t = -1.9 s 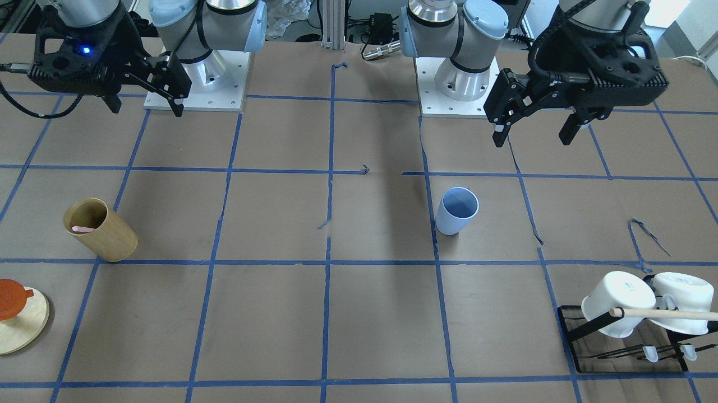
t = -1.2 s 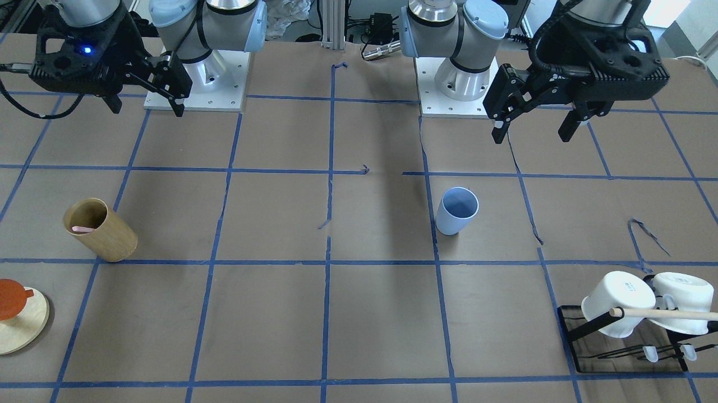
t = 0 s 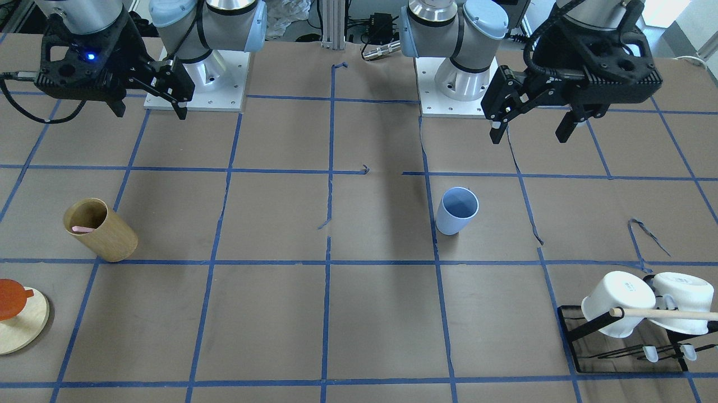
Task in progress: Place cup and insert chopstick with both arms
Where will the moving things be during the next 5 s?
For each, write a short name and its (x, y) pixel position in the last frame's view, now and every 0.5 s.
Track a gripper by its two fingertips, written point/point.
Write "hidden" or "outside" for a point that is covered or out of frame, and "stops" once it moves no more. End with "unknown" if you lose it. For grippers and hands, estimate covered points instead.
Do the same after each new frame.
light blue cup: (457, 210) (457, 210) (457, 210) (457, 210) (457, 210) (457, 210) (451, 215) (440, 220) (372, 226) (342, 252) (334, 269)
pink chopstick: (96, 234) (96, 234) (96, 234) (96, 234) (96, 234) (96, 234) hidden hidden (76, 217) (46, 190) (61, 186)
robot's left gripper: (556, 139)/(496, 141) (552, 144)/(494, 145) (531, 175)/(482, 173) (502, 196)/(461, 194) (492, 197)/(457, 196) (479, 200)/(460, 200) (471, 204)/(468, 204) (459, 209)/(456, 209) (391, 210)/(389, 210) (360, 240)/(358, 241) (351, 257)/(348, 257)
robot's right gripper: (183, 116)/(126, 113) (180, 118)/(122, 115) (177, 128)/(119, 127) (114, 169)/(52, 177) (104, 218)/(45, 231) (99, 232)/(59, 241) (83, 236)/(71, 239) (73, 236)/(67, 237) (63, 220)/(56, 222) (33, 190)/(26, 192) (30, 176)/(22, 178)

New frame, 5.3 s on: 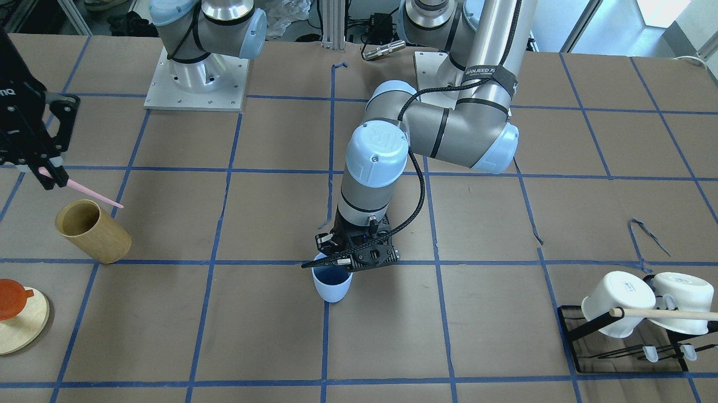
pink chopstick: (82, 189) (147, 212) (213, 235) (261, 250) (302, 262) (331, 275) (340, 288) stops
robot's left gripper: (350, 259)/(345, 260) (363, 254)/(336, 258) (440, 244)/(404, 245) (520, 222)/(475, 223) (530, 216)/(484, 217) (531, 209)/(485, 211) (530, 208)/(484, 210) (530, 208)/(484, 209) (531, 208)/(484, 209) (532, 206)/(484, 208) (528, 197)/(479, 200)
robot's right gripper: (62, 185)/(54, 186) (131, 195)/(123, 197) (201, 225)/(194, 227) (275, 247)/(269, 249) (321, 258)/(315, 260) (333, 265)/(327, 267) (337, 262)/(323, 267) (337, 222)/(279, 236) (268, 185)/(205, 191) (198, 160)/(139, 159) (179, 142)/(122, 139)

